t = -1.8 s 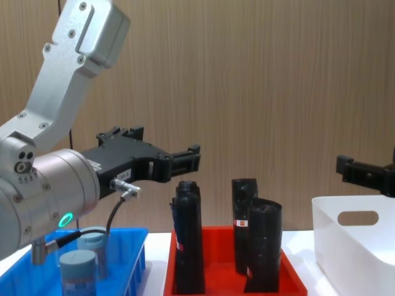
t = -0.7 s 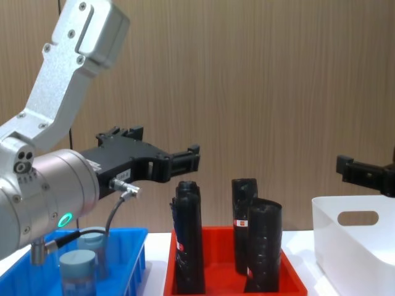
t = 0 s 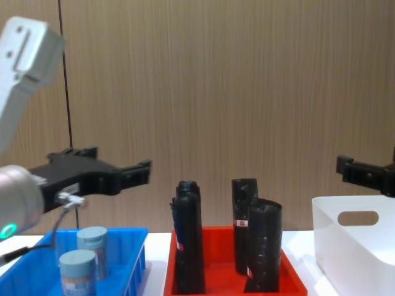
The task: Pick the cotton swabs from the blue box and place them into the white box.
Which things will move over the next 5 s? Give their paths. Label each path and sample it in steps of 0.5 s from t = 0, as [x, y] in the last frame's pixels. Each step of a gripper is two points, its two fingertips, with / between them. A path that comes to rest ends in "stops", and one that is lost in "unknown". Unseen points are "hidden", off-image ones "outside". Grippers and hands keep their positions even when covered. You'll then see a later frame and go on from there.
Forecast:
blue-lidded cotton swab jar: [78, 279] [78, 279] [78, 279] [78, 279] [78, 279] [78, 279] [78, 279] [77, 278] [78, 262] [96, 237] [124, 211]
left gripper: [93, 153]/[148, 167] [51, 179]/[104, 189] [44, 206]/[95, 211] [43, 228]/[91, 231] [50, 244]/[93, 247] [55, 256]/[95, 260] [66, 259]/[99, 263] [68, 258]/[95, 262] [69, 242]/[93, 245] [86, 215]/[109, 219] [112, 187]/[135, 191]

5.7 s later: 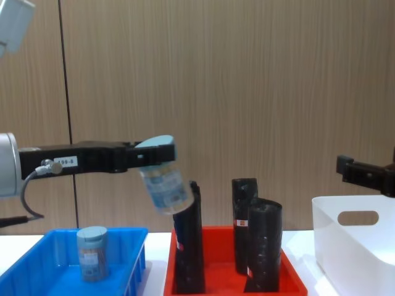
blue-lidded cotton swab jar: [164, 175] [199, 191] [219, 207] [225, 212] [227, 214] stops
left gripper: [149, 149]/[171, 153] [181, 158]/[206, 166] [204, 170]/[225, 182] [208, 173]/[231, 187] [210, 175]/[233, 189] stops
right gripper: [340, 164]/[394, 155] [340, 164]/[394, 155] [340, 164]/[394, 155] [329, 165]/[384, 153] [305, 167]/[354, 152] [297, 183]/[335, 168] [281, 202]/[313, 184] [267, 227]/[300, 203] [250, 234]/[283, 208] [233, 236]/[266, 209] [219, 237]/[250, 211]

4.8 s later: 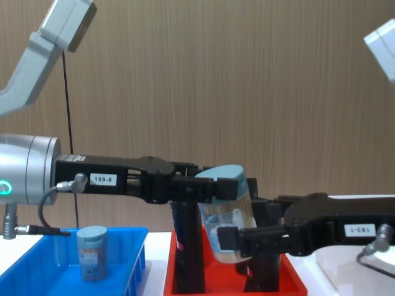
blue-lidded cotton swab jar: [228, 214] [223, 219] [218, 224] [213, 229] [249, 216] [285, 203] [321, 191] [372, 178] [386, 262] hidden hidden
left gripper: [211, 175]/[233, 189] [212, 175]/[234, 190] [214, 175]/[235, 191] [215, 175]/[235, 191] [214, 174]/[235, 192] [213, 174]/[236, 192] [212, 174]/[236, 192] [212, 174]/[236, 192] [212, 174]/[236, 192] [209, 174]/[239, 194] [207, 175]/[242, 196]
right gripper: [222, 238]/[256, 210] [213, 236]/[241, 213] [204, 235]/[226, 215] [195, 233]/[212, 217] [232, 220]/[249, 206] [268, 207]/[287, 194] [305, 194]/[325, 183] [354, 181]/[376, 173] [366, 195]/[394, 182] [357, 192]/[393, 178] [347, 189]/[390, 175]

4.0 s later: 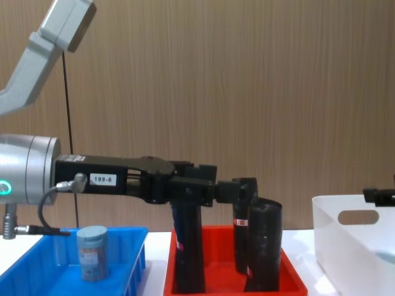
left gripper: [212, 174]/[236, 192] [209, 174]/[239, 194] [207, 175]/[242, 196] [203, 174]/[244, 196] [191, 167]/[239, 191] [178, 157]/[227, 180] [160, 146]/[213, 167] [146, 136]/[202, 156] [140, 133]/[197, 152] stops
right gripper: [366, 195]/[394, 182] [357, 192]/[393, 178] [347, 189]/[390, 175] [339, 182]/[389, 169] [340, 167]/[394, 157] [340, 164]/[394, 155] [340, 164]/[394, 155] [340, 164]/[394, 155] [339, 164]/[394, 155] [327, 169]/[381, 159] [309, 175]/[358, 167]

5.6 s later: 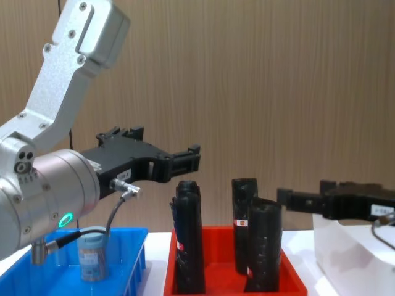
black garbage bag roll: [264, 253] [264, 253] [264, 253] [264, 253] [264, 251] [264, 237] [274, 190] [310, 153] [359, 138] [378, 162] [381, 231]
right gripper: [281, 197]/[323, 187] [260, 217]/[304, 205] [251, 220]/[289, 209] [243, 224]/[273, 213] [243, 221]/[267, 213] [244, 199]/[268, 193] [258, 153]/[282, 147] [296, 116]/[321, 112] [344, 103]/[370, 100] [362, 128]/[388, 125] [354, 150]/[394, 140]

